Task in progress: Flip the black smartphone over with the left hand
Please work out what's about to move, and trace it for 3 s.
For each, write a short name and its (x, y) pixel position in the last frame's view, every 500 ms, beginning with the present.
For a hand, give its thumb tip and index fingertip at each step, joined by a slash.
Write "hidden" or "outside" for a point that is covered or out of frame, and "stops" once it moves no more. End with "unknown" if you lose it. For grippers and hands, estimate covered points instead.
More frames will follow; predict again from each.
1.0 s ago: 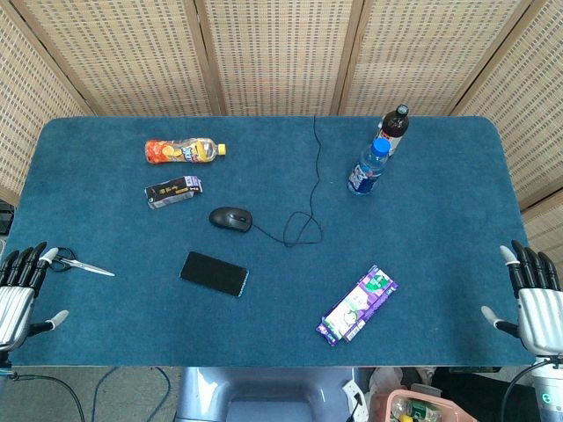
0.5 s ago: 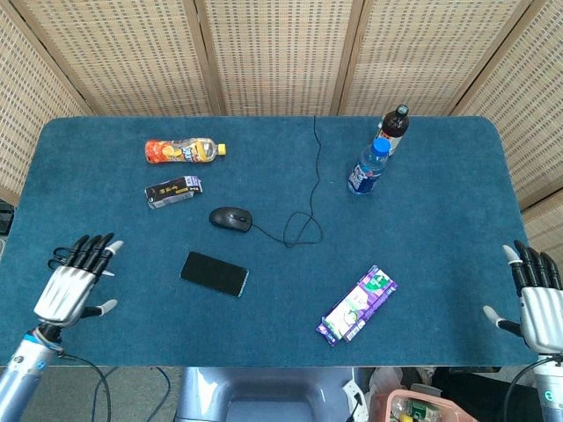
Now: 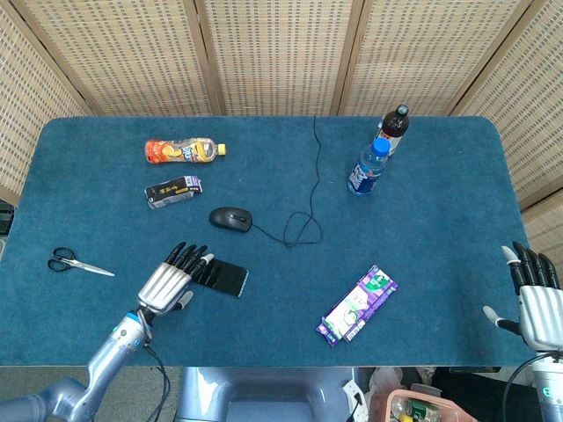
black smartphone with light blue back: (214, 273) (214, 273) (214, 273) (203, 274) (199, 276) (204, 267) (210, 262)
left hand: (192, 293)/(212, 255) (205, 292)/(225, 255) (210, 289)/(229, 258) (201, 287)/(216, 266) (197, 287)/(212, 262) (200, 275)/(221, 231) (168, 266)/(180, 207)

